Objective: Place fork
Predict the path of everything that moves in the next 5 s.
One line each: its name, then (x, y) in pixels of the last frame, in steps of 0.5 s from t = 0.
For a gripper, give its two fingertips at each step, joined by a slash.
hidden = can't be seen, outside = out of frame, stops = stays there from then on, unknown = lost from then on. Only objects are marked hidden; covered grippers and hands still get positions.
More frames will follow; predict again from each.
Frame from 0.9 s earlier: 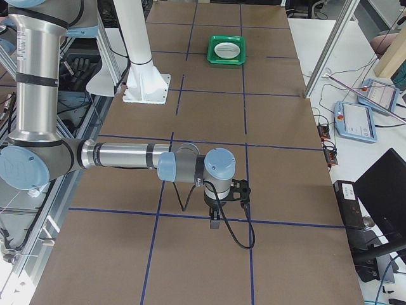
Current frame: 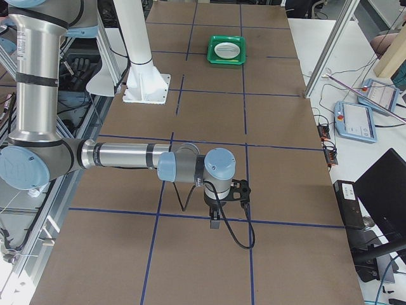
small pale green fork: (226, 50) (226, 50) (226, 50) (226, 50) (226, 50) (226, 50) (227, 49) (228, 46) (228, 43) stops
robot's left gripper: outside (236, 4)/(233, 8) (233, 23)/(232, 28) (232, 37)/(231, 42) (229, 46)/(229, 51) (227, 49)/(226, 54) (226, 51)/(226, 54) (227, 49)/(227, 50) (226, 40)/(226, 41) (228, 41)/(228, 42) (229, 43)/(229, 44)

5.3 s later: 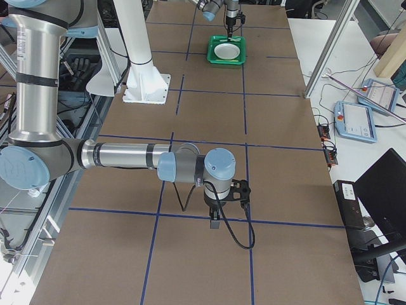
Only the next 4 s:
robot's left gripper: (229, 43)/(229, 44) (229, 40)/(229, 44) (233, 30)/(232, 35) (235, 14)/(233, 20) outside/(234, 2) outside stops

